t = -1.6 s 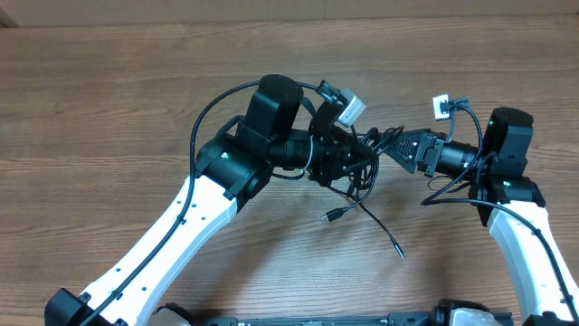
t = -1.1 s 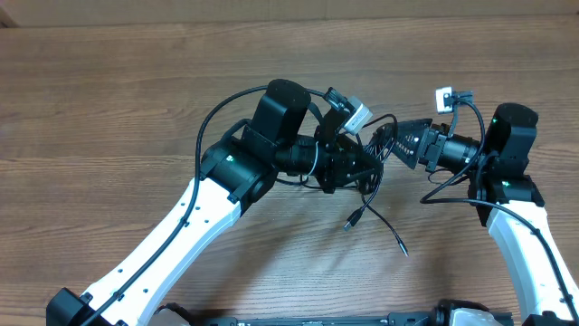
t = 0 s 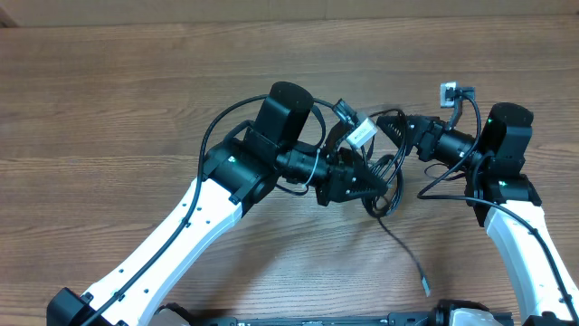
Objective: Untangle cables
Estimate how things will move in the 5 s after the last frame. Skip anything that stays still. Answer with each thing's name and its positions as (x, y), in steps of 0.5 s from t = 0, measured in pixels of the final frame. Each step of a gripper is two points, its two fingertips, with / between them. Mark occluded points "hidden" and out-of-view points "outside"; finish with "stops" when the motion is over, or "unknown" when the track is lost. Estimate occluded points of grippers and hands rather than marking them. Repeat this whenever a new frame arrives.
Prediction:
black cable with silver plugs: (389, 184) (358, 165) (337, 149) (330, 143) (327, 150) (327, 157) (341, 163) (354, 169) (363, 169) (367, 163) (371, 166)
black cable with small plugs: (385, 169) (352, 150) (329, 134) (323, 131) (322, 139) (323, 146) (339, 151) (355, 157) (364, 158) (368, 153) (377, 158)
black USB cable: (385, 172) (350, 156) (327, 140) (322, 134) (321, 142) (323, 149) (338, 155) (354, 161) (363, 162) (366, 157) (375, 158)
robot's left gripper: (386, 188)/(386, 188) (348, 161)/(348, 161) (312, 130)/(312, 130) (310, 133)/(311, 134) (305, 147)/(306, 147) (307, 149)/(307, 149) (298, 123)/(298, 123) (319, 140)/(319, 140) (347, 161)/(347, 161) (361, 159)/(361, 160) (365, 128)/(364, 183)
robot's right gripper: (380, 120)/(393, 120) (384, 132)/(404, 145) (372, 148)/(387, 154) (373, 158)/(373, 151) (376, 161)/(371, 152) (358, 157)/(352, 132) (364, 77)/(365, 76) (364, 110)/(392, 74) (362, 147)/(382, 101) (368, 137)/(368, 136) (382, 123)/(382, 122)

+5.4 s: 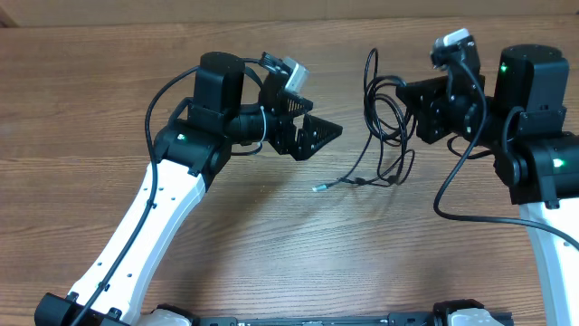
black cable with silver plugs: (379, 132) (359, 122) (357, 124) (349, 125) (346, 117) (343, 109) (341, 101) (344, 95) (375, 96) (362, 125) (355, 137)
black cable with small plugs: (387, 125) (368, 114) (365, 117) (360, 121) (357, 126) (354, 123) (351, 117) (353, 113) (379, 113) (370, 149) (362, 162)
black USB cable: (386, 129) (368, 117) (366, 118) (360, 117) (356, 111) (354, 105) (351, 100) (354, 97) (376, 100) (365, 130) (357, 143)
robot's left gripper: (314, 108)/(341, 130) (309, 114)/(340, 116) (316, 115)/(350, 105) (309, 137)/(345, 120) (294, 155)/(332, 136) (270, 165)/(311, 145) (242, 145)/(274, 118) (242, 118)/(256, 105) (248, 129)/(281, 107) (297, 99)/(316, 129) (319, 77)/(335, 128)
robot's right gripper: (401, 89)/(401, 89) (383, 80)/(383, 79) (376, 81)/(376, 81) (374, 73)/(374, 73) (378, 57)/(378, 57) (384, 48)/(384, 48) (399, 49)/(399, 49) (399, 60)/(399, 60) (393, 58)/(393, 58) (377, 89)/(377, 89) (372, 103)/(372, 103)

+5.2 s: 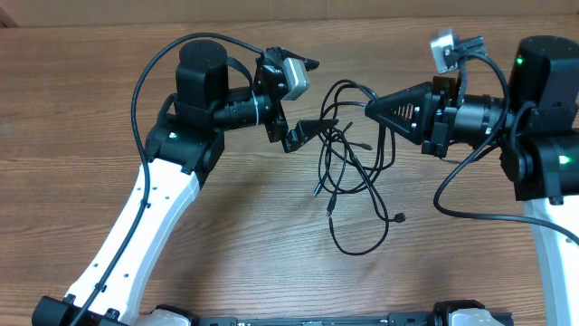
black cable with silver plugs: (353, 141) (341, 148) (323, 138) (329, 110) (335, 82) (338, 80) (328, 80) (312, 77) (280, 79) (258, 74) (226, 74)
black cable with small plugs: (359, 167) (348, 172) (327, 158) (331, 123) (336, 87) (337, 86) (327, 83) (314, 77) (285, 62) (249, 59) (193, 59)
black USB cable: (355, 148) (343, 154) (324, 145) (330, 116) (336, 87) (339, 85) (329, 83) (318, 83) (307, 76) (277, 68) (224, 62)
robot's left gripper: (319, 68)/(337, 121) (335, 98)/(336, 100) (325, 90)/(325, 90) (298, 65)/(298, 65) (321, 41)/(321, 41) (337, 31)/(337, 31) (334, 22)/(334, 22) outside outside outside outside
robot's right gripper: (367, 109)/(367, 109) (353, 122)/(353, 122) (354, 135)/(384, 119) (365, 135)/(404, 127) (357, 127)/(395, 123) (350, 121)/(383, 116) (327, 127)/(362, 118) (342, 138)/(383, 134) (358, 137)/(403, 132) (391, 132)/(439, 133) (383, 136)/(428, 133)

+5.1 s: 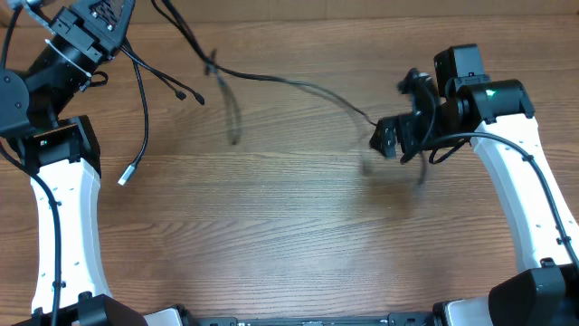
black cable with silver plugs: (222, 74) (247, 100) (295, 102) (308, 102) (308, 102) (294, 100) (275, 97) (257, 95) (234, 98) (230, 116) (246, 142)
black cable with small plugs: (185, 59) (228, 80) (286, 82) (303, 82) (303, 80) (288, 86) (267, 95) (243, 97) (216, 93) (222, 93) (255, 97)
black USB cable: (217, 62) (232, 76) (271, 77) (288, 77) (300, 77) (309, 77) (317, 77) (316, 75) (307, 72) (290, 87) (265, 115)
robot's left gripper: outside (196, 2)/(196, 2) (287, 9)/(287, 9) (311, 17)/(311, 17) (318, 31)/(318, 31) (259, 18)/(259, 18) (232, 11)/(232, 11) (200, 3)/(200, 3) outside (140, 2)/(140, 2) (219, 20)/(219, 20)
robot's right gripper: (372, 146)/(413, 138) (342, 128)/(369, 119) (344, 126)/(379, 123) (348, 126)/(385, 126) (368, 119)/(409, 126) (411, 122)/(451, 138) (435, 125)/(474, 144) (438, 129)/(479, 146) (433, 130)/(472, 149) (437, 129)/(473, 149) (430, 127)/(464, 146)

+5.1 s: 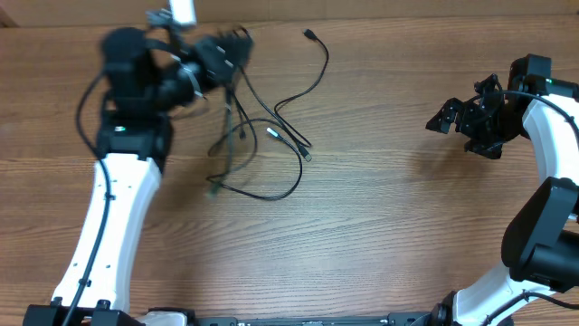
black cable with silver plugs: (251, 149) (280, 159) (296, 168) (299, 170) (299, 170) (299, 170) (297, 169) (297, 167) (294, 150) (313, 116) (318, 162)
black cable with small plugs: (264, 98) (273, 123) (269, 140) stops
black USB cable: (258, 122) (265, 143) (270, 151) (271, 153) (271, 153) (272, 153) (274, 151) (274, 151) (275, 149) (280, 149) (280, 149)
robot's left gripper: (253, 45)/(253, 45) (249, 98)/(281, 97) (204, 127)/(247, 122) (175, 135)/(212, 128) (173, 136)/(218, 128) stops
robot's right gripper: (430, 127)/(464, 145) (429, 126)/(463, 145) (409, 119)/(438, 137) (346, 133)/(379, 143) (308, 146)/(347, 156) (313, 157)/(343, 168) (322, 169)/(329, 171) (327, 174)/(327, 174) (339, 109)/(339, 109) outside outside/(527, 3)

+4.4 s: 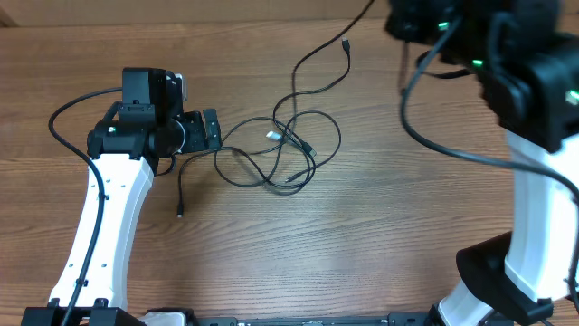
black cable with silver plugs: (312, 104) (318, 162) (318, 162) (318, 162) (318, 162) (316, 161) (313, 159) (316, 134) (387, 107) (486, 109) (554, 143)
robot's right gripper: outside outside (398, 45)/(445, 62) (322, 99)/(349, 121) (277, 133)/(303, 168) (273, 123)/(285, 158) (273, 150)/(273, 150) (295, 101)/(295, 101) (393, 44)/(393, 44) outside outside

